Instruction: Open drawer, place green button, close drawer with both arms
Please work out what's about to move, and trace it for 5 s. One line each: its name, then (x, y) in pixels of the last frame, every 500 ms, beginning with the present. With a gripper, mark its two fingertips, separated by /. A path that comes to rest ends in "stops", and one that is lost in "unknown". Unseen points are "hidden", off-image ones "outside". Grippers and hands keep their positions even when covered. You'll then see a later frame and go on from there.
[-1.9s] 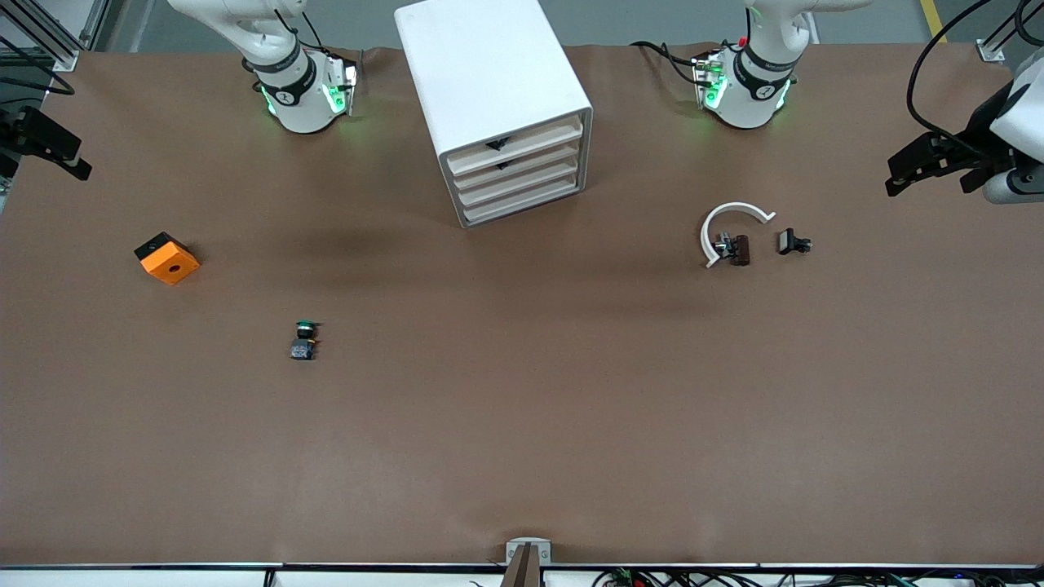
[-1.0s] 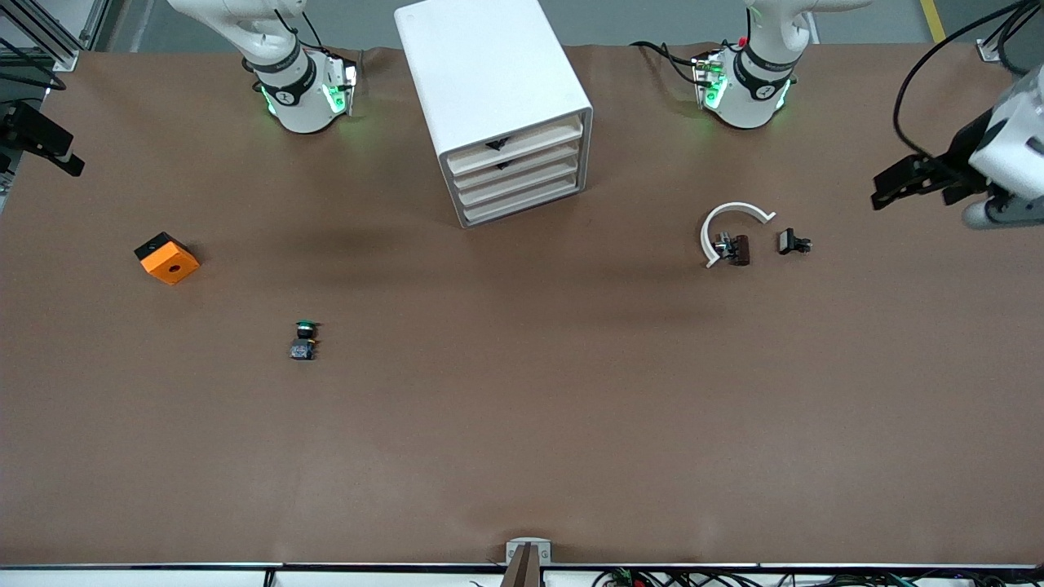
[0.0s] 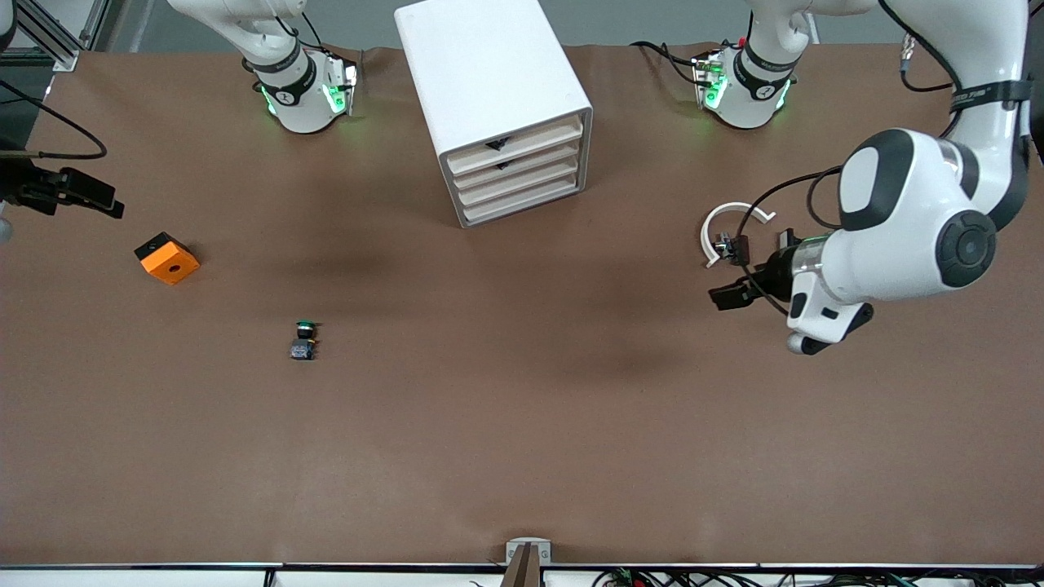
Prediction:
green push button: (303, 341) (303, 341) (303, 341) (303, 341) (303, 341) (303, 341) (303, 341) (305, 341) (307, 341) (336, 325) (376, 304)
white drawer: (504, 137) (504, 137) (504, 137) (504, 137) (504, 137) (504, 137) (504, 137) (504, 137) (504, 137) (509, 151) (515, 165)
robot's left gripper: (711, 296)/(752, 272) (655, 296)/(684, 255) (607, 260)/(623, 215) (577, 231)/(589, 190) (565, 220)/(572, 185) (561, 204)/(565, 176) (554, 179)/(556, 163) (551, 165)/(552, 158) (553, 167)/(554, 164) (561, 184)/(562, 180) (568, 196)/(568, 193)
robot's right gripper: (58, 210)/(120, 212) (81, 233)/(140, 236) (113, 262)/(169, 265) (197, 301)/(245, 306) (245, 324)/(290, 329) (265, 345)/(307, 350) (270, 349)/(311, 354) (278, 348)/(317, 353) (297, 351)/(315, 354) (312, 345)/(329, 350) (363, 311)/(380, 320)

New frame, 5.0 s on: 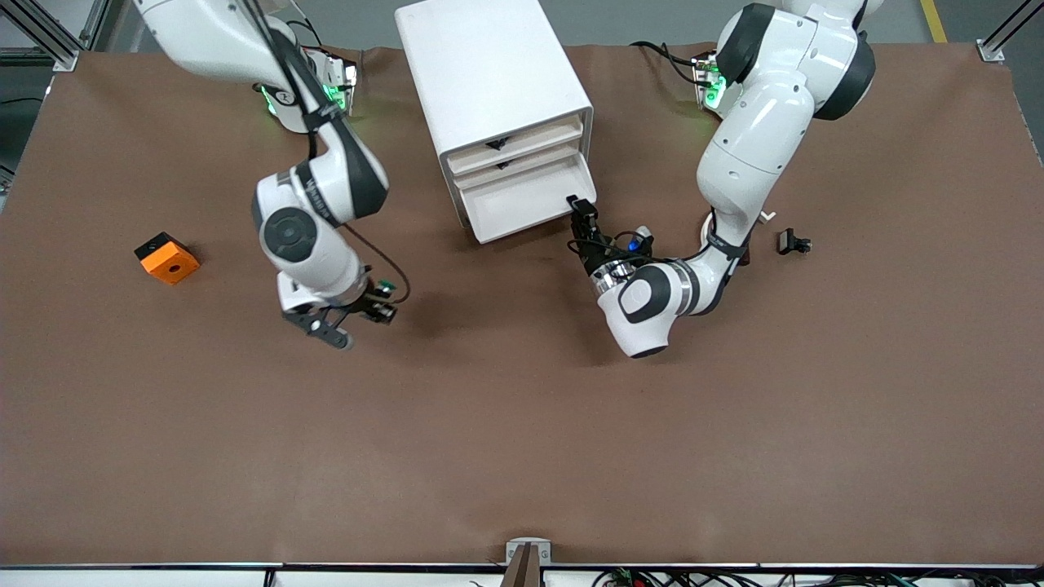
green push button: (380, 302) (446, 259) (496, 220) (509, 222) (523, 225) (535, 227) (538, 231) (541, 235) stops
white drawer: (516, 166) (521, 183) (524, 192) (524, 193) (524, 194) (524, 194) (525, 195) (526, 196) stops
robot's left gripper: (568, 197)/(568, 194) (572, 215)/(572, 211) (572, 229)/(573, 222) (574, 240)/(575, 217) (577, 250)/(579, 221) (602, 267)/(614, 230) (629, 287)/(659, 250) (640, 327)/(676, 291) (601, 342)/(638, 310) (582, 342)/(621, 316) (572, 348)/(611, 326)
robot's right gripper: (366, 309)/(383, 318) (431, 264)/(447, 275) (480, 225)/(494, 237) (499, 207)/(513, 219) (508, 221)/(523, 233) (517, 233)/(532, 243) (518, 238)/(534, 247) (520, 242)/(536, 251) (510, 236)/(546, 255) (510, 238)/(546, 258) (478, 251)/(519, 272)

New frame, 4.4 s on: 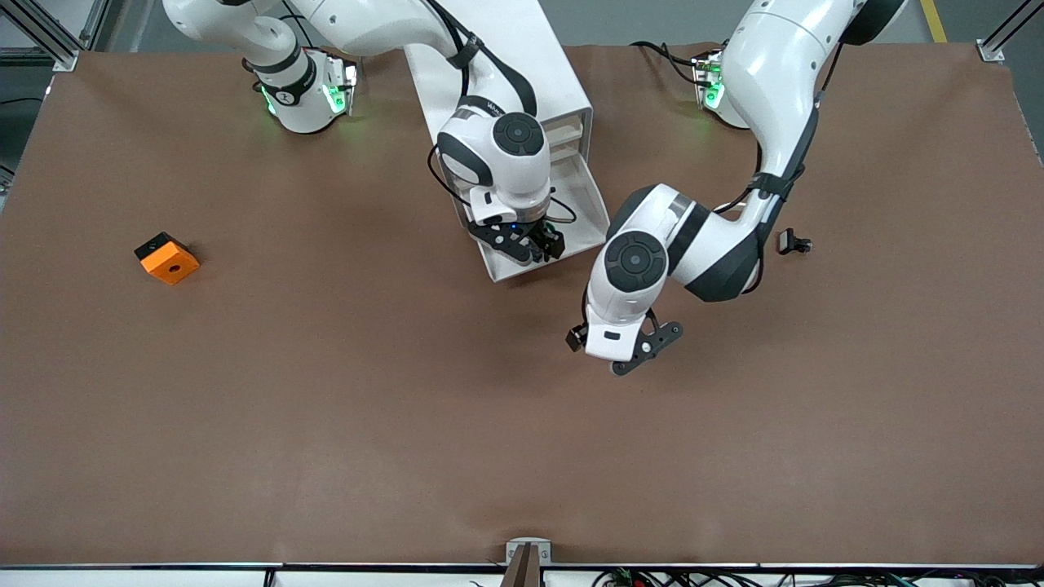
white drawer: (530, 202) (530, 202) (530, 202) (530, 202) (530, 202) (524, 188) (514, 162) (506, 141) stops
robot's left gripper: (583, 341)/(622, 314) (574, 348)/(614, 326) (556, 339)/(596, 319) (538, 316)/(578, 299) (518, 295)/(557, 279) (505, 274)/(543, 258) (497, 243)/(534, 225) (497, 215)/(532, 196) (494, 209)/(529, 188) (494, 215)/(529, 193) (524, 270)/(560, 247)
robot's right gripper: (510, 237)/(547, 257) (483, 248)/(523, 270) (404, 265)/(452, 282) (280, 256)/(336, 267) (167, 237)/(228, 242) (110, 215)/(175, 218) (69, 206)/(134, 213) (56, 201)/(123, 208) (54, 195)/(121, 202) (44, 196)/(110, 204) (38, 187)/(105, 195)

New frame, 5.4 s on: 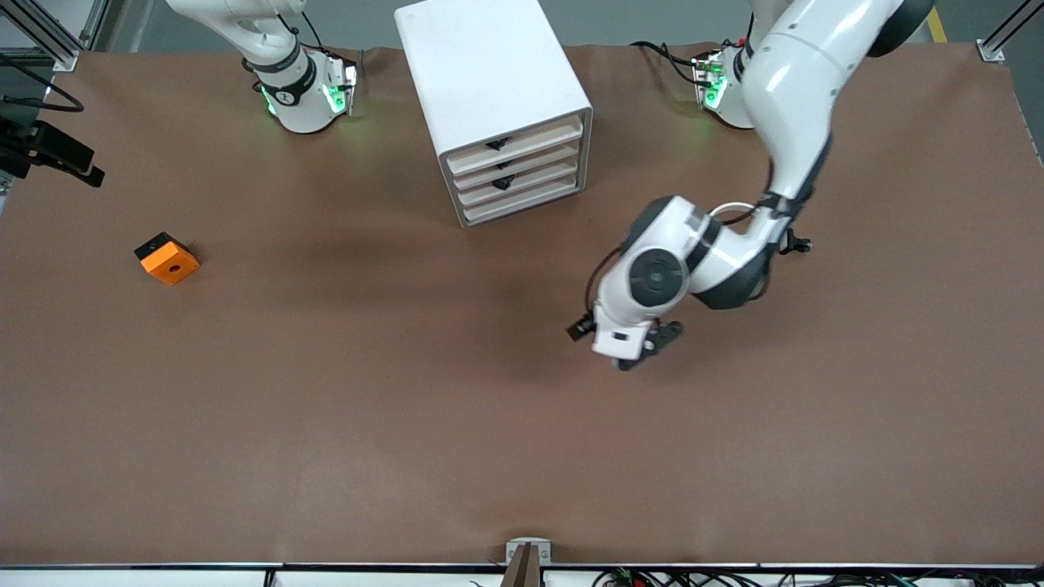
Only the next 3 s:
robot's left gripper: (579, 327)/(616, 302) (694, 340)/(739, 319) (812, 295)/(867, 286) (854, 230)/(916, 224) (878, 185)/(946, 178) stops

